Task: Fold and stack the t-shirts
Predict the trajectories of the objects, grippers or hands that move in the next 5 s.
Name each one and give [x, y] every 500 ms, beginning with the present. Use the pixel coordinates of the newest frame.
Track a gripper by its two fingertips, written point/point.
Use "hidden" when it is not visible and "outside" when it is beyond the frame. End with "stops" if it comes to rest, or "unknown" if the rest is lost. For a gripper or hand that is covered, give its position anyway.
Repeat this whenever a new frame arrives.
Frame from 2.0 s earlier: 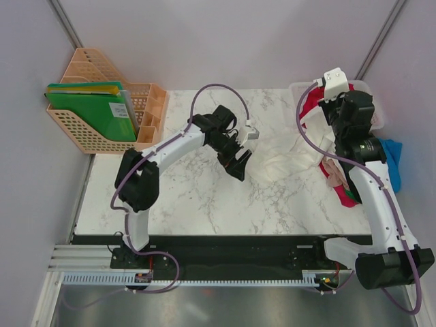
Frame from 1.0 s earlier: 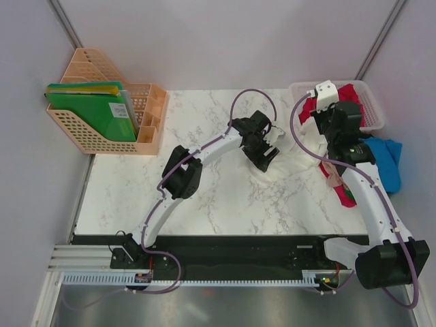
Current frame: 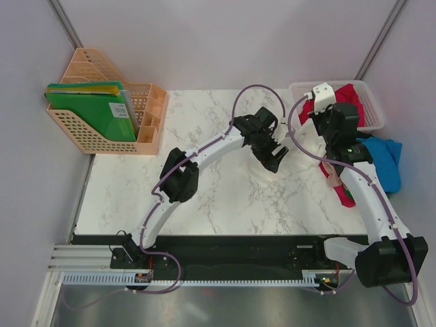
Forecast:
white t-shirt: [293, 153] [292, 154] [291, 155] [290, 156] [290, 150] [276, 142] [246, 142] [240, 170] [232, 181] [234, 147] [242, 155]
robot's left gripper: [266, 159]/[276, 172] [262, 161]/[272, 173] [264, 167]/[268, 171] [266, 170]/[266, 170] [257, 149]/[257, 149] [167, 107]/[167, 107] [81, 103]/[81, 103] [79, 110]/[79, 110] [107, 114]/[107, 114] [89, 106]/[89, 106] [44, 120]/[44, 120]
robot's right gripper: [322, 114]/[322, 114] [322, 117]/[322, 117] [321, 119]/[321, 119] [320, 119]/[320, 119] [339, 109]/[339, 109] [356, 94]/[356, 94] [390, 95]/[390, 95] [410, 101]/[410, 101] [348, 110]/[348, 110] [376, 84]/[376, 84] [429, 108]/[429, 108]

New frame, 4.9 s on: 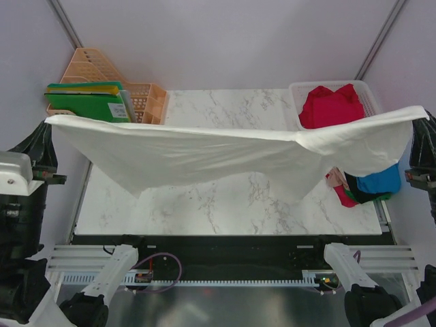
white t-shirt: [242, 151] [242, 187] [232, 190] [232, 183] [229, 172] [230, 165] stops
robot's left gripper: [48, 116]/[48, 116] [52, 123]/[52, 123] [122, 112]/[122, 112] [153, 115]/[153, 115] [164, 108]/[164, 108] [167, 101]/[167, 101] [146, 92]/[163, 97] [149, 102]/[166, 109] [163, 171]/[175, 180] [148, 198]/[161, 213] [151, 174]/[167, 189]
robot's right gripper: [425, 105]/[425, 105] [435, 105]/[435, 105] [344, 100]/[344, 100] [285, 104]/[285, 104] [272, 80]/[272, 80] [277, 82]/[277, 82] [289, 73]/[309, 70] [285, 85]/[307, 79] [291, 170]/[307, 156] [306, 204]/[317, 188] [282, 155]/[293, 146]

